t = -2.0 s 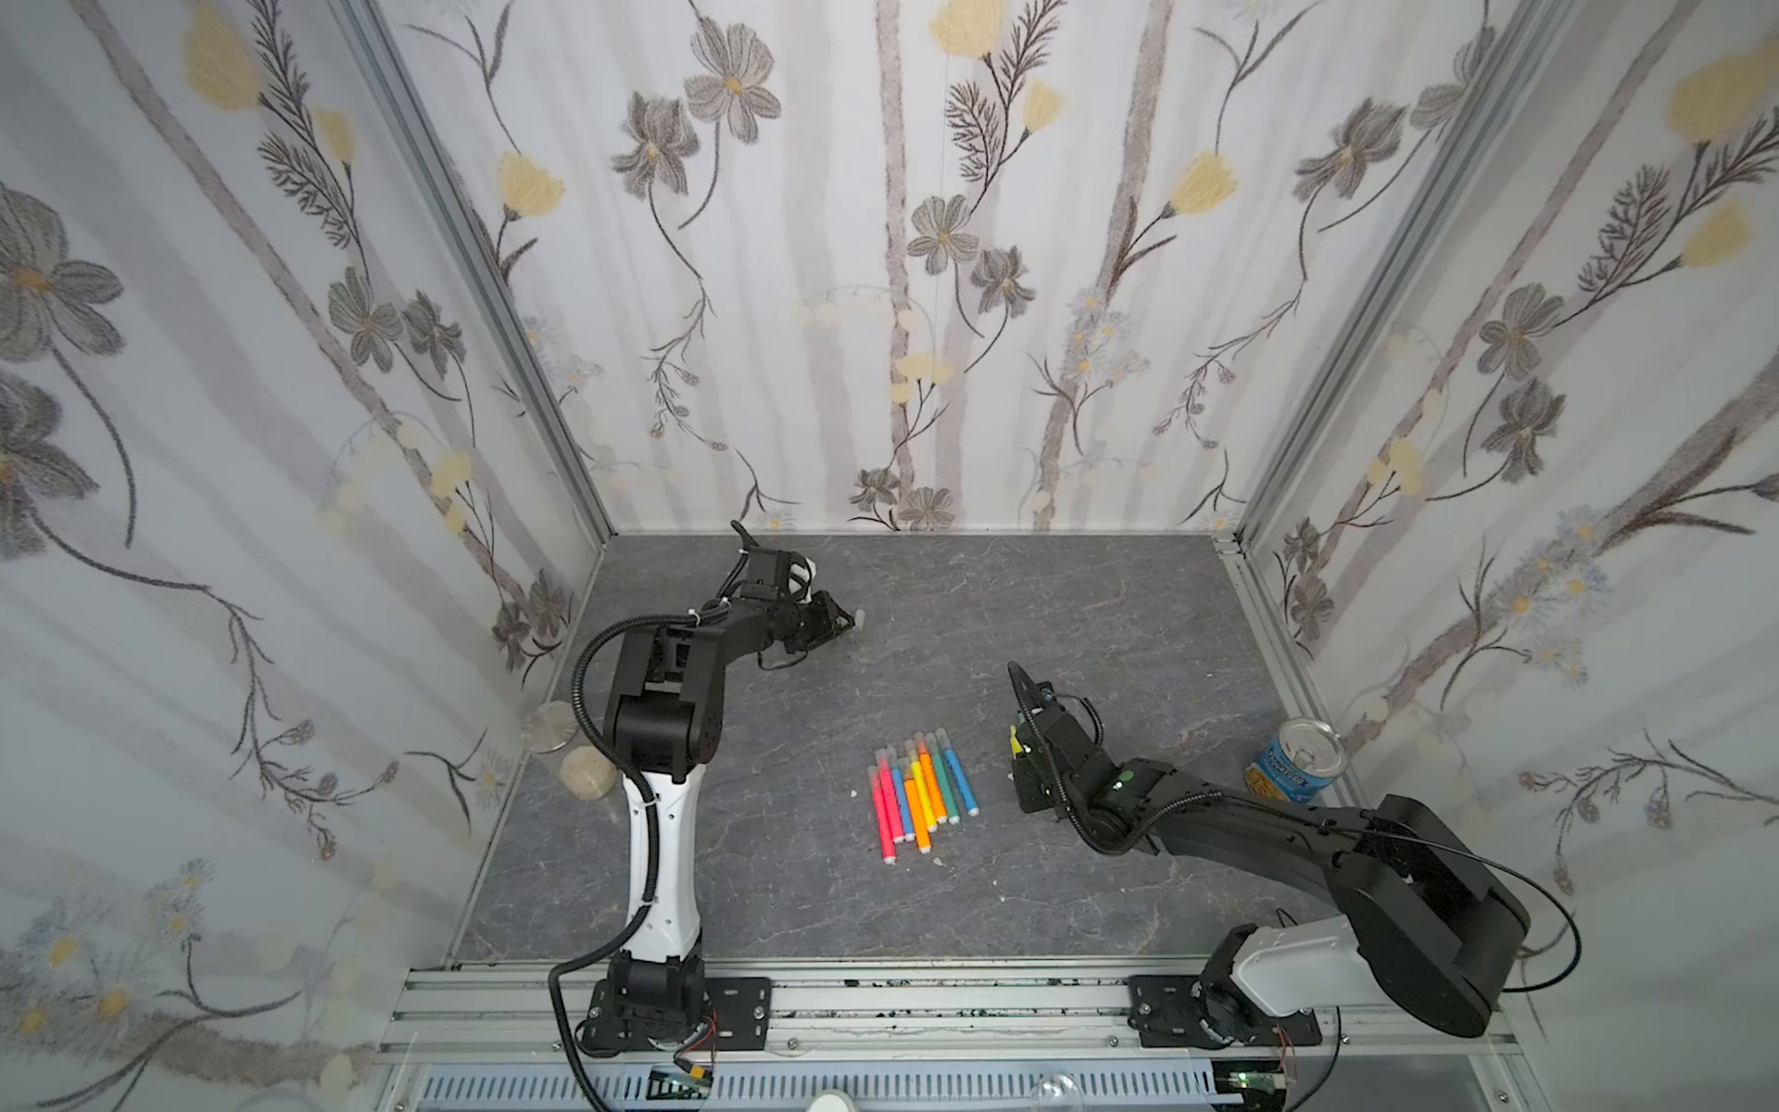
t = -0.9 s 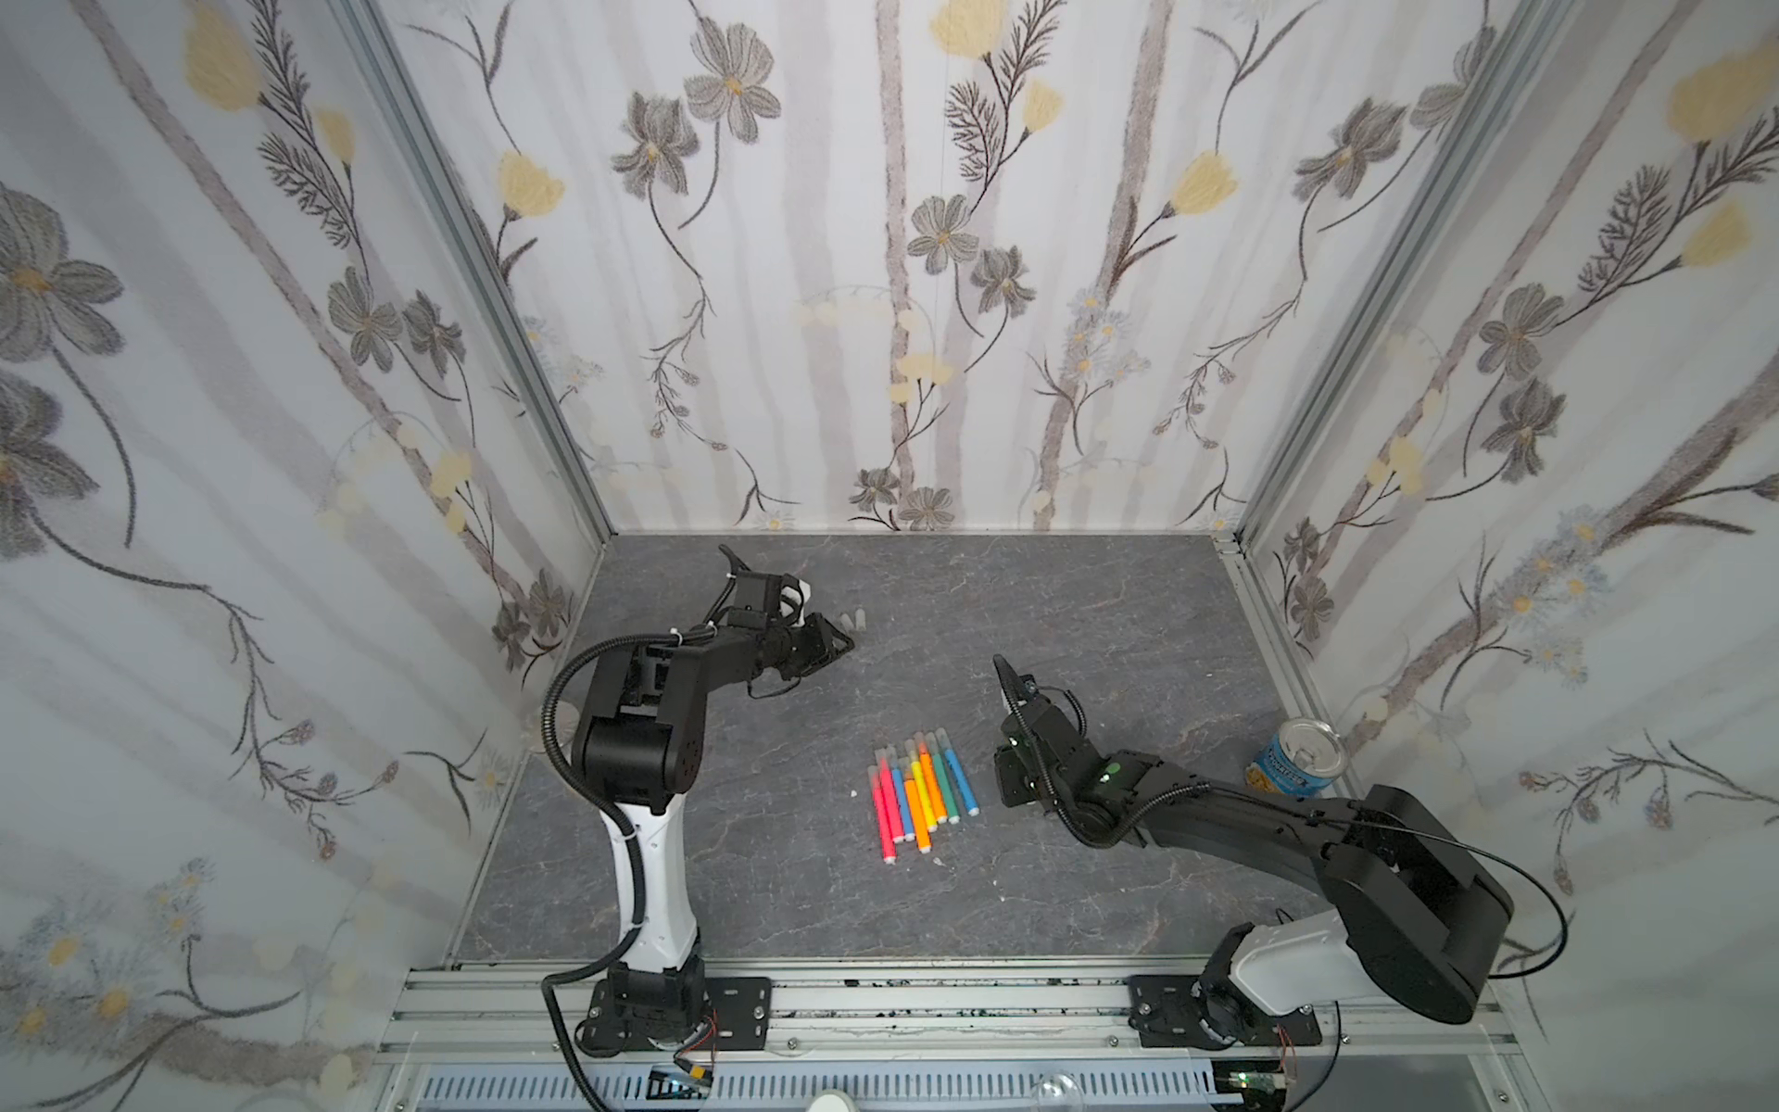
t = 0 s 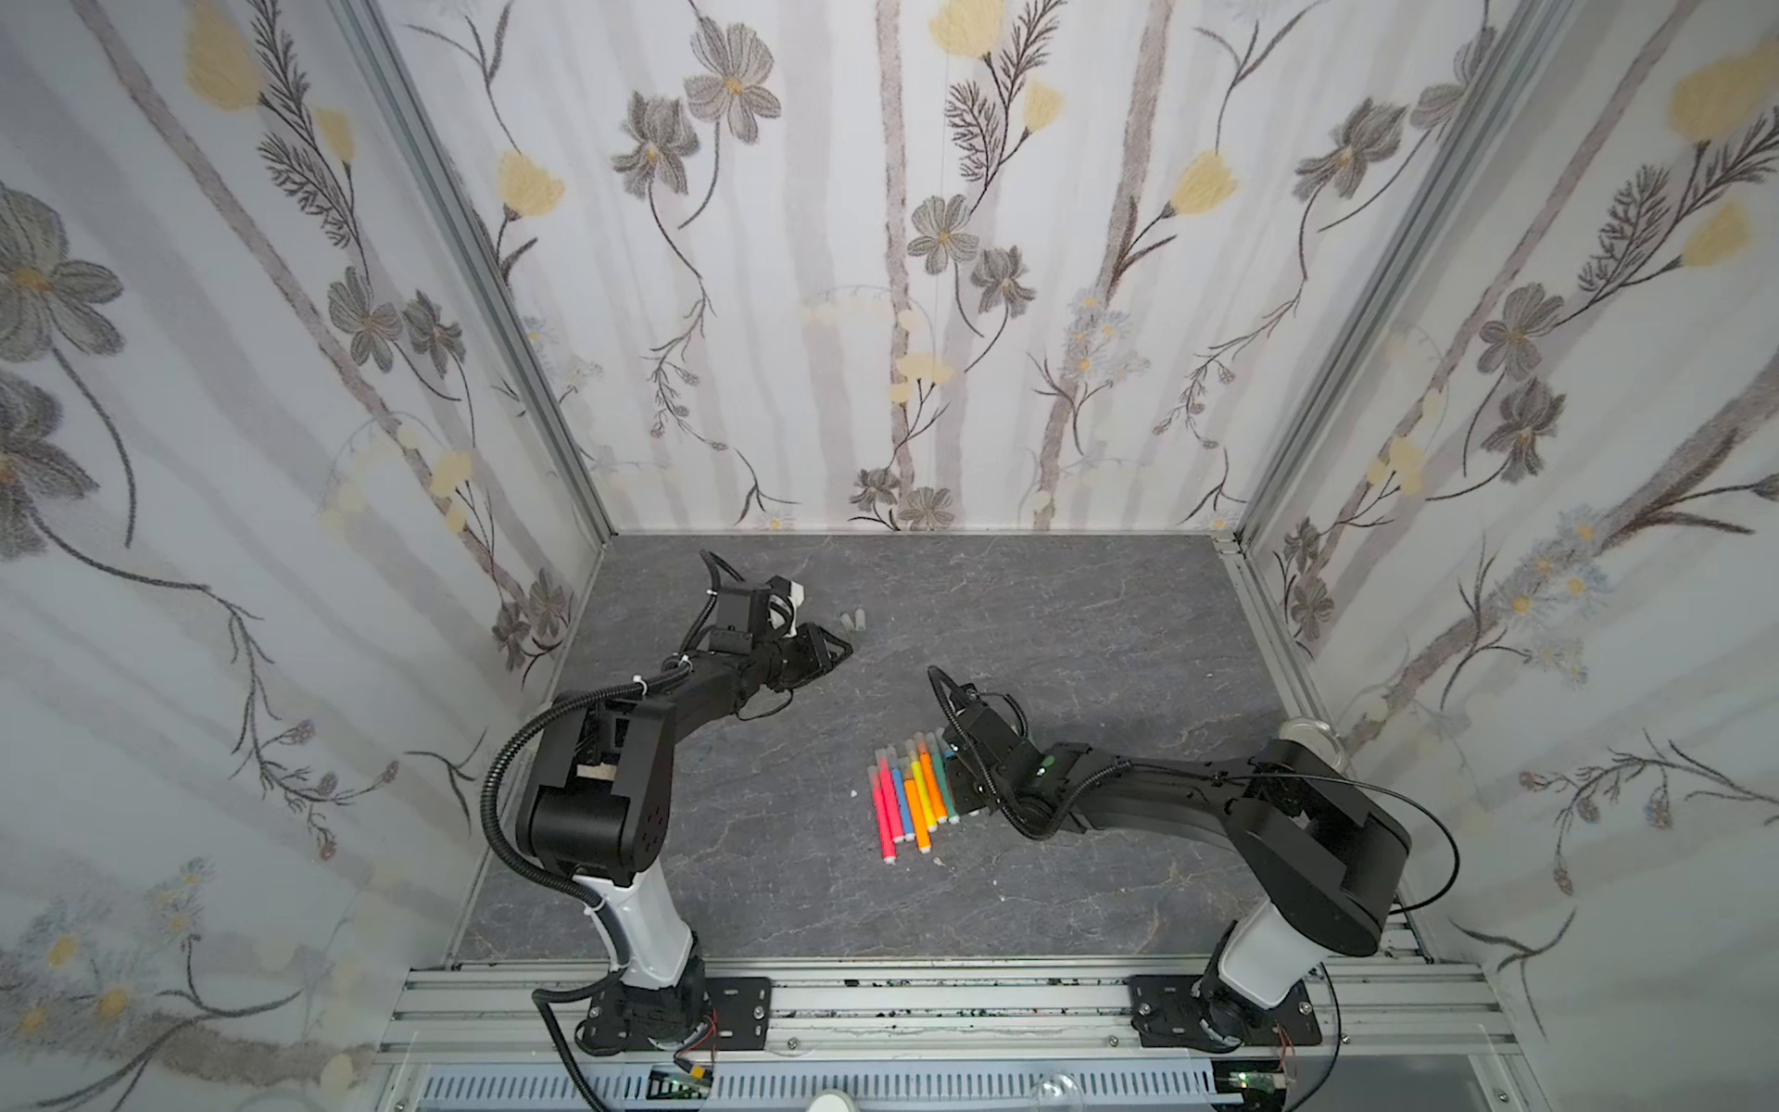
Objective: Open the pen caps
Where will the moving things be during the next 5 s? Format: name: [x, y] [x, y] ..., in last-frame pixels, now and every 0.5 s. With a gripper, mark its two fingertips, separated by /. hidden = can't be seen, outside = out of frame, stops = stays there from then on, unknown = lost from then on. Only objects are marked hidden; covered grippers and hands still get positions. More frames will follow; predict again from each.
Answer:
blue marker: [959, 776] [959, 776] [968, 767] [988, 720] [994, 716] [995, 720] [993, 720] [992, 720] [991, 720] [991, 729] [997, 756]
translucent pen cap: [942, 739] [942, 739] [947, 731] [972, 682] [978, 677] [979, 681] [980, 679] [982, 678] [985, 678] [981, 676] [965, 669]
left gripper: [848, 642]/[853, 651] [852, 642]/[858, 651] [871, 640]/[875, 651] [920, 657]/[923, 666] [963, 669]/[966, 677] [984, 673]/[984, 681] [986, 673]/[986, 679] [990, 673]/[990, 679] [993, 675]/[993, 680] [989, 674]/[989, 679] [969, 668]/[969, 674]
right gripper: [951, 778]/[965, 773] [955, 781]/[967, 777] [963, 777]/[974, 772] [985, 733]/[998, 728] [990, 726]/[1004, 721] [989, 728]/[1003, 723] [986, 728]/[1000, 723] [981, 728]/[998, 722] [979, 723]/[996, 719] [980, 730]/[997, 726] [986, 759]/[1002, 754]

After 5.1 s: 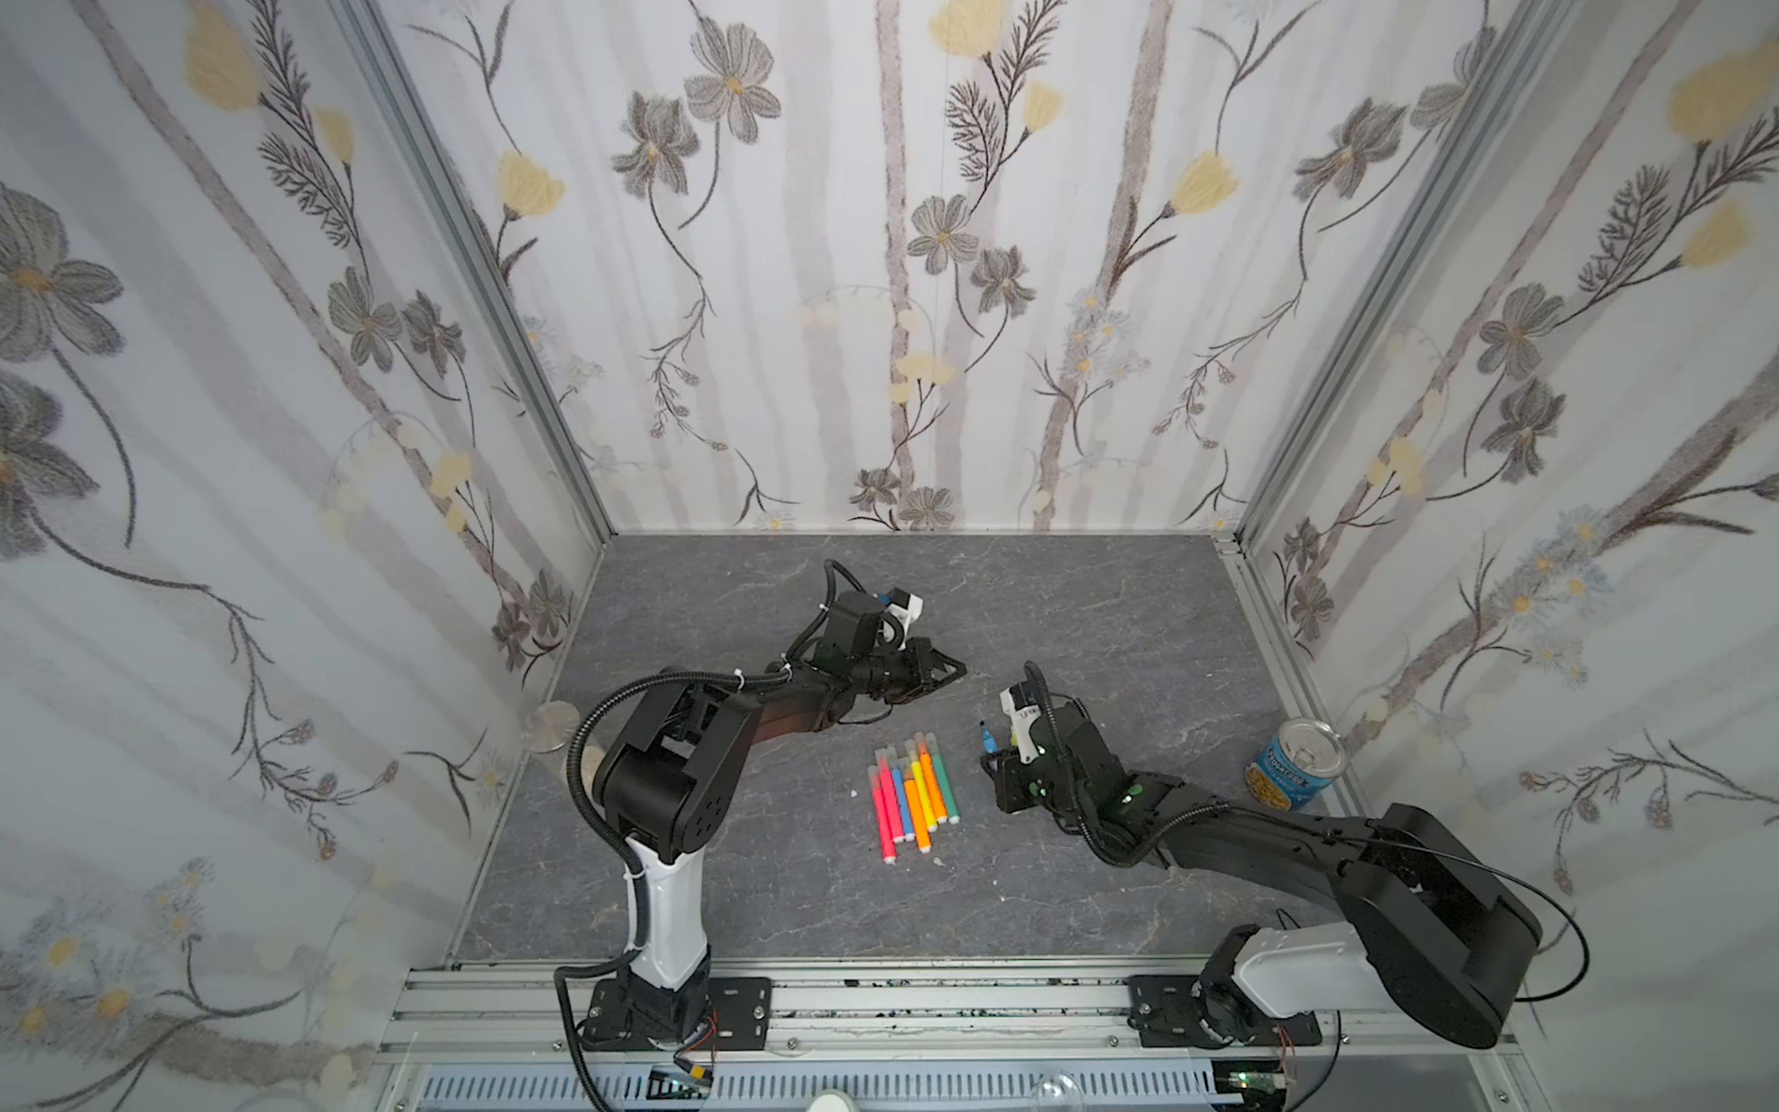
translucent pen cap: [962, 667] [912, 644] [875, 647] [852, 640] [843, 642] [840, 646] [840, 646] [840, 631] stops
left gripper: [965, 667]/[965, 673] [915, 641]/[915, 647] [878, 645]/[878, 650] [855, 637]/[855, 643] [846, 639]/[846, 645] [843, 643]/[843, 649] [842, 643]/[842, 648] [842, 628]/[842, 633] [845, 623]/[845, 629] [845, 620]/[848, 628] [837, 638]/[840, 646]
right gripper: [987, 764]/[1004, 759] [976, 770]/[993, 764] [981, 760]/[997, 754] [979, 769]/[995, 764] [978, 775]/[995, 770] [977, 776]/[997, 770] [971, 760]/[993, 755] [980, 751]/[1000, 746] [981, 755]/[1001, 750] [976, 756]/[996, 751] [950, 761]/[967, 756]

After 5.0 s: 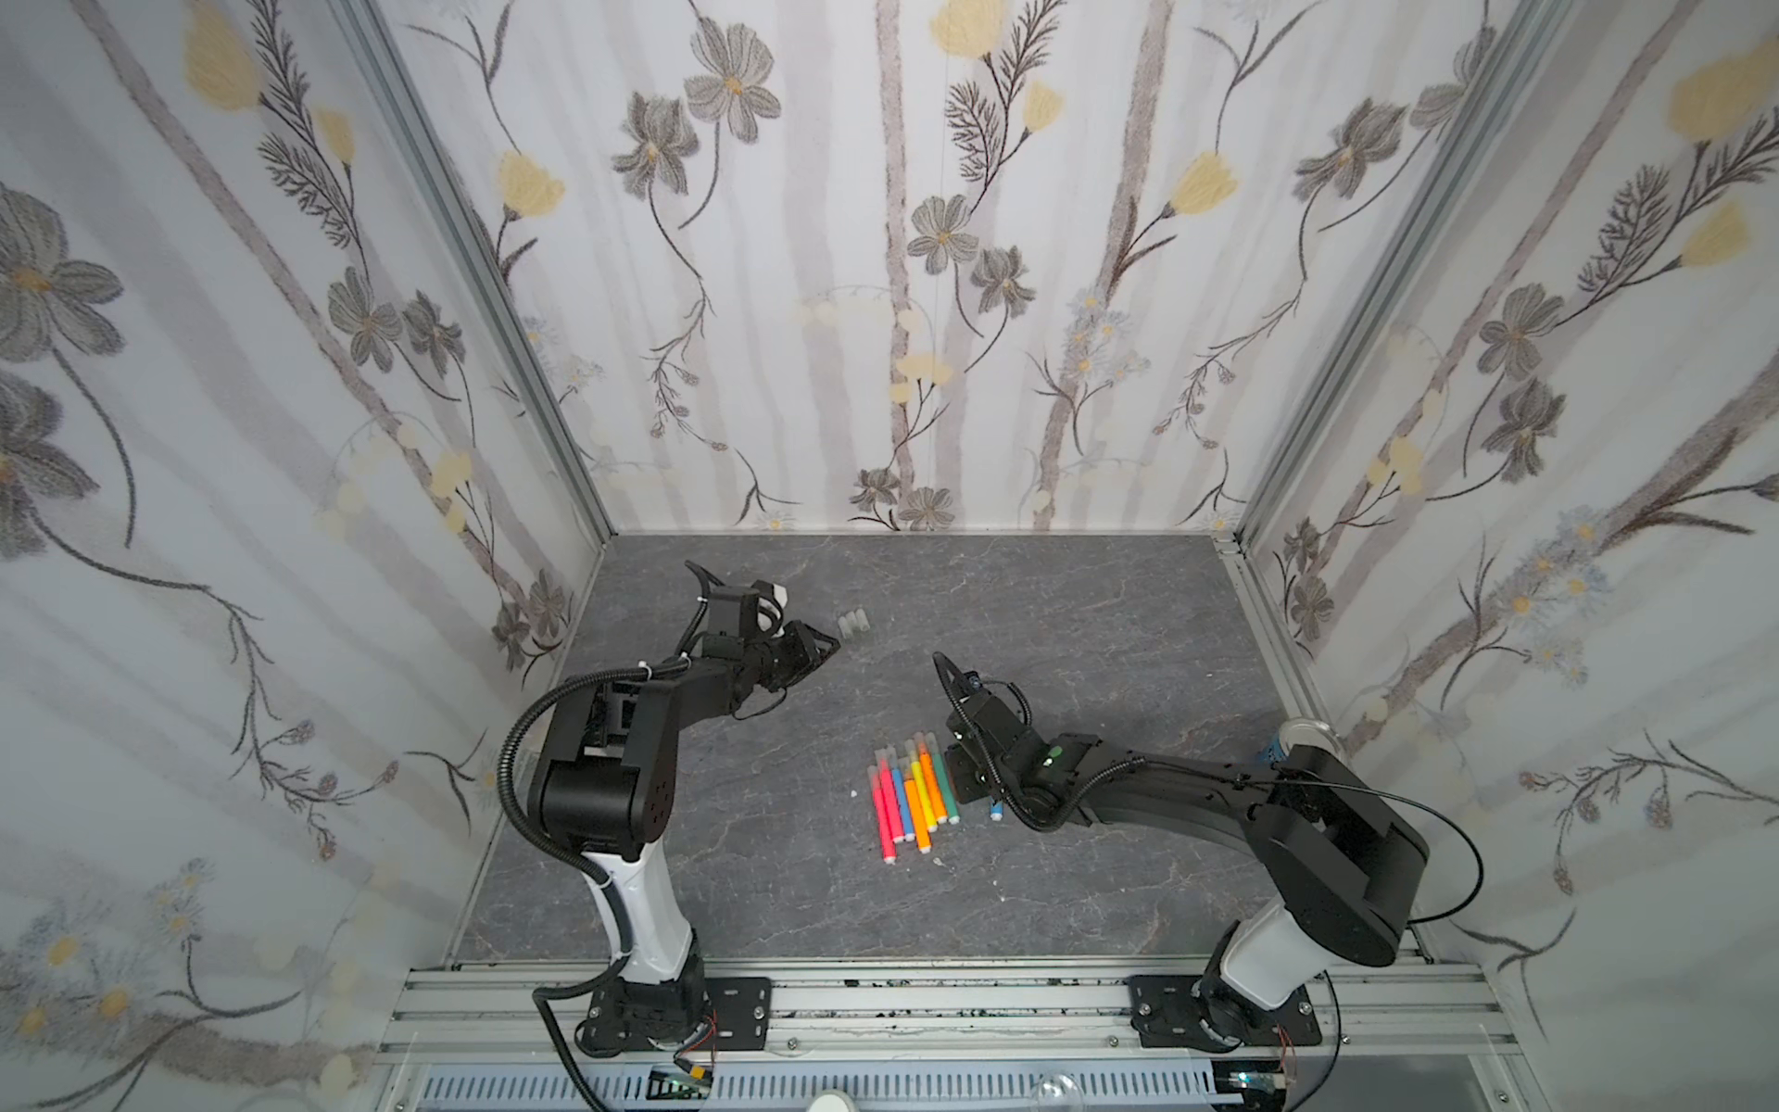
green marker: [942, 781] [942, 781] [942, 781] [952, 771] [973, 734] [1006, 734] stops
translucent pen cap: [931, 742] [931, 742] [931, 742] [935, 732] [956, 695] [990, 692] stops
left gripper: [837, 639]/[840, 648] [831, 648]/[834, 656] [834, 651]/[837, 659] [845, 648]/[848, 657] [887, 651]/[889, 662] [978, 675]/[981, 684] [1001, 673]/[1003, 684] stops
right gripper: [948, 762]/[965, 756] [937, 773]/[953, 767] [937, 784]/[951, 778] [946, 774]/[958, 769] [967, 739]/[981, 734] [998, 739]/[1012, 734] [998, 737]/[1012, 731] [998, 734]/[1012, 728] stops

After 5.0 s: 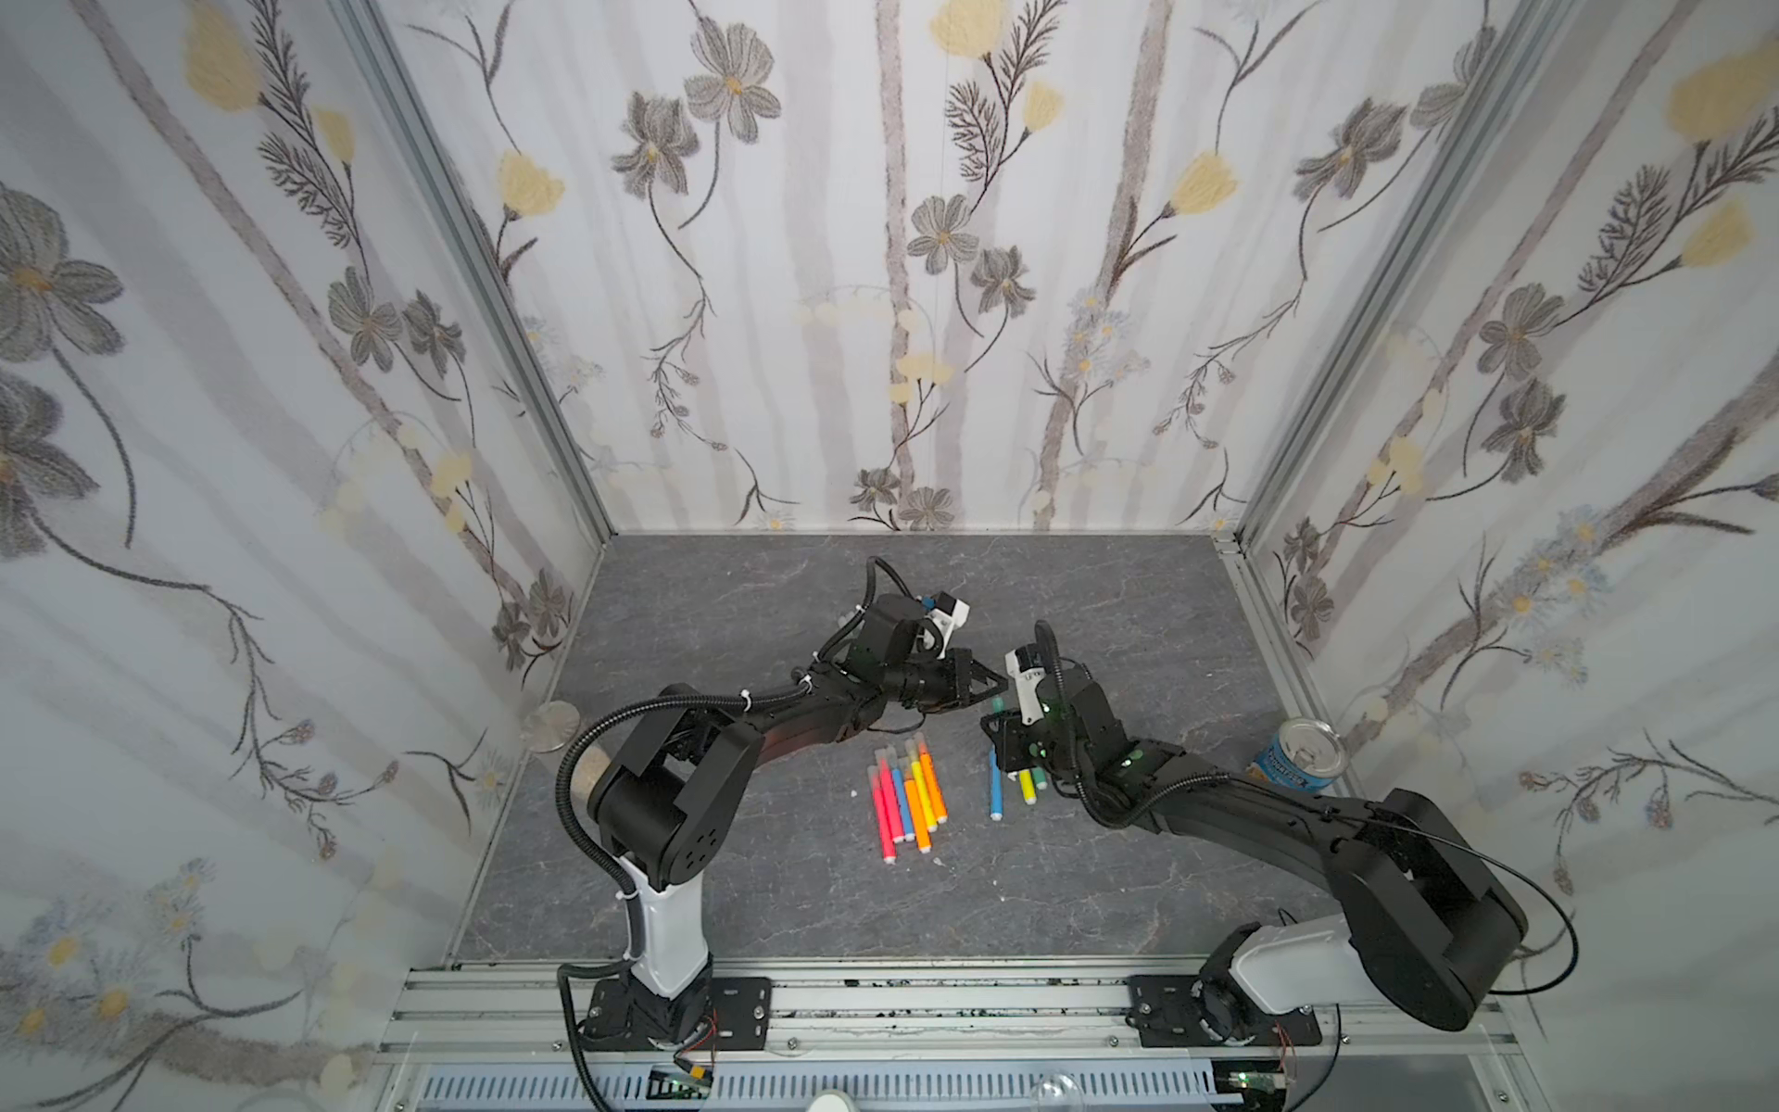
green marker: [1001, 726] [998, 723] [993, 742] [987, 758] [976, 769] [973, 773] [981, 778] [988, 778] stops
translucent pen cap: [1001, 684] [992, 681] [949, 660] [906, 645] [865, 648] [846, 653] stops
left gripper: [1006, 678]/[1006, 684] [998, 678]/[998, 684] [953, 656]/[953, 663] [909, 640]/[909, 648] [867, 645]/[867, 650] [849, 650]/[849, 656] stops
right gripper: [987, 726]/[1004, 723] [981, 726]/[1001, 720] [978, 745]/[998, 739] [974, 761]/[993, 756] [965, 772]/[982, 767] [965, 775]/[979, 770] [970, 781]/[986, 775] [975, 777]/[991, 771] [973, 776]/[993, 771] [973, 778]/[995, 772] [968, 756]/[991, 751]

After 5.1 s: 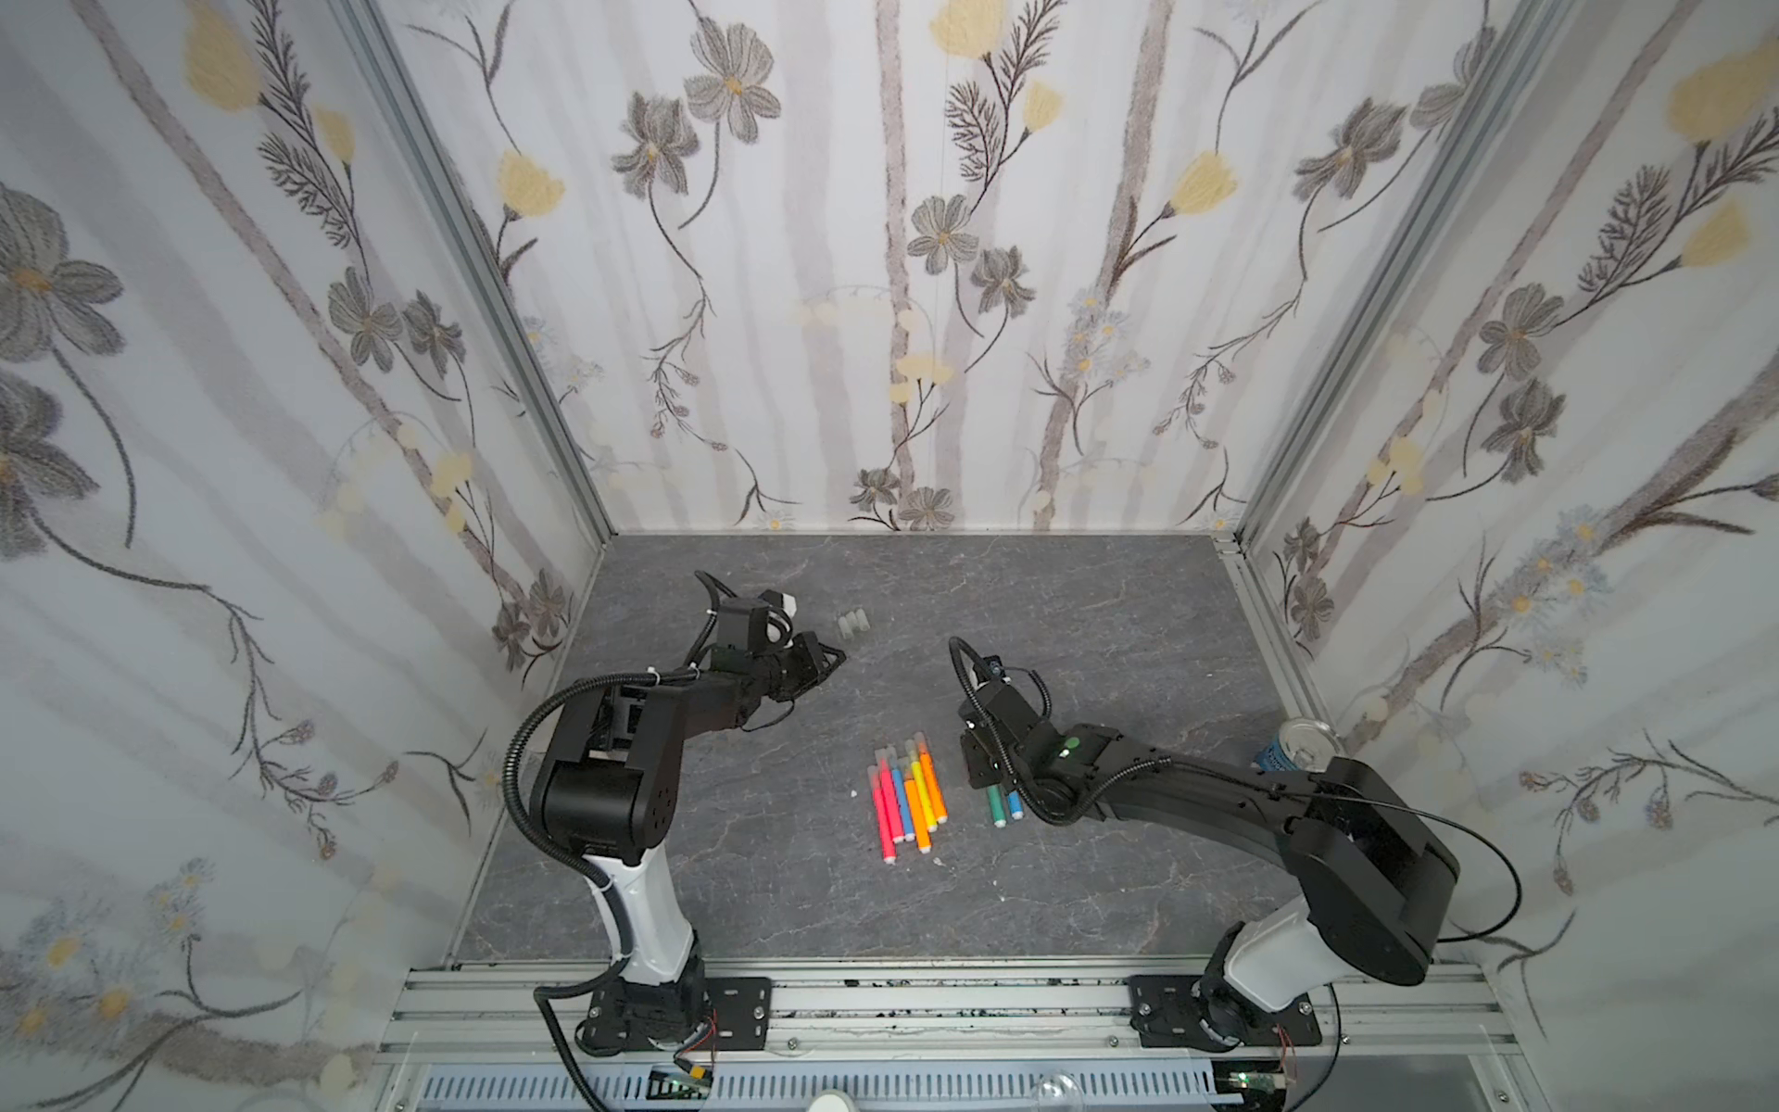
orange marker: [931, 778] [931, 778] [931, 778] [931, 778] [931, 778] [931, 778] [931, 778] [931, 778] [931, 778] [934, 776] [970, 748]
left gripper: [845, 653]/[845, 659] [837, 639]/[837, 645] [840, 632]/[840, 637] [840, 626]/[840, 634] [838, 629]/[840, 640] [831, 651]/[834, 662] [837, 639]/[840, 651] [837, 651]/[840, 662] [837, 651]/[840, 662] [842, 645]/[845, 656] [913, 647]/[918, 658]
right gripper: [967, 751]/[990, 745] [984, 756]/[1004, 751] [983, 759]/[1002, 753] [979, 759]/[999, 753] [972, 758]/[991, 753] [956, 756]/[976, 751] [926, 773]/[942, 767] [920, 778]/[937, 773] [926, 784]/[937, 778] [928, 784]/[939, 778] [965, 760]/[980, 754]

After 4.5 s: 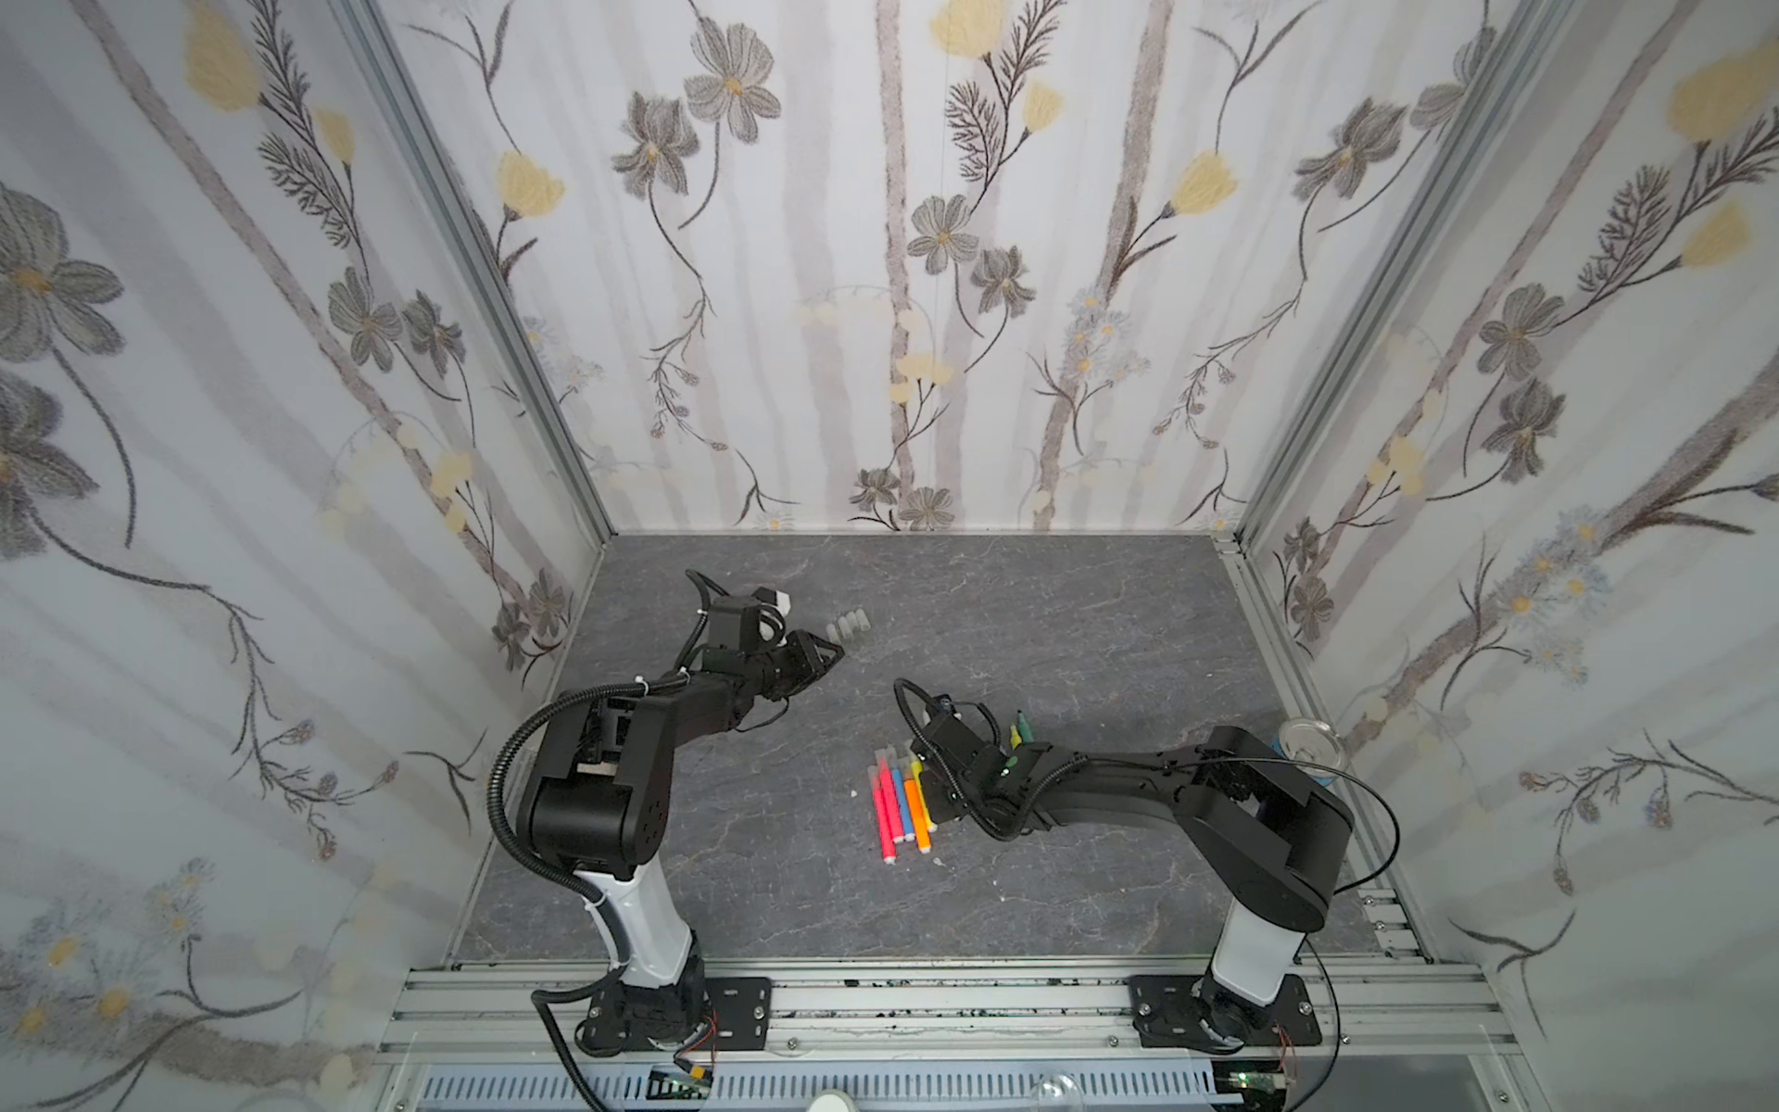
orange marker: [934, 776] [970, 748] [991, 730] [987, 726] [988, 725] [990, 723] [990, 719] [990, 726] [990, 737] [1001, 770] [1001, 734]
left gripper: [842, 645]/[845, 656] [913, 647]/[918, 658] [965, 656]/[969, 666] [987, 676]/[987, 684] [990, 678]/[990, 684] [990, 678]/[990, 684] [992, 676]/[992, 684] [989, 681]/[989, 689] [985, 688]/[985, 696] [923, 659]/[923, 667] [892, 620]/[937, 637]
right gripper: [928, 784]/[939, 778] [965, 760]/[980, 754] [985, 743]/[1002, 737] [981, 737]/[998, 731] [982, 736]/[998, 730] [984, 734]/[998, 728] [978, 730]/[995, 725] [977, 734]/[995, 728] [978, 741]/[995, 735] [990, 778]/[1006, 770] [992, 742]/[1009, 734]

